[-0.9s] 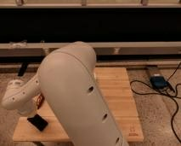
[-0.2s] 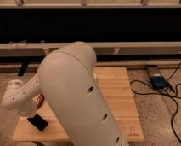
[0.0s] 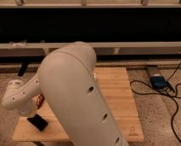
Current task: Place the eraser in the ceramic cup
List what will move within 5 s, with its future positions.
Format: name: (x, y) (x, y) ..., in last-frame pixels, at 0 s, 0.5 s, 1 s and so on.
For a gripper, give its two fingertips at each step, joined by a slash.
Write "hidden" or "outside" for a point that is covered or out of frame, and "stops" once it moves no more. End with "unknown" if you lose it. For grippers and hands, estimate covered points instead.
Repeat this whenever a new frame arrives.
black eraser: (38, 122) (38, 122) (38, 122) (38, 122) (38, 122) (38, 122) (38, 122) (38, 122) (38, 123) (39, 123) (45, 121)
robot's right gripper: (32, 116)/(33, 114) (32, 116)/(33, 114) (32, 116)/(33, 114) (31, 116)/(33, 114) (28, 123)/(36, 113) (23, 131)/(38, 111) (24, 133)/(38, 113) (24, 133)/(39, 113) (29, 129)/(38, 116) (34, 123)/(36, 120) (38, 119)/(39, 118)

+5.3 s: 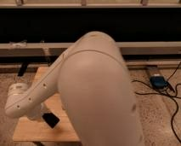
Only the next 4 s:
black eraser: (50, 120) (65, 113) (76, 107) hidden hidden hidden hidden hidden hidden
robot's right gripper: (44, 117)/(45, 116) (58, 110)/(59, 109) (68, 101)/(69, 100) (81, 105)/(82, 104) (88, 107)/(89, 106) (93, 106)/(94, 105) (92, 110)/(101, 103) (89, 115)/(107, 101) (87, 114)/(105, 100)

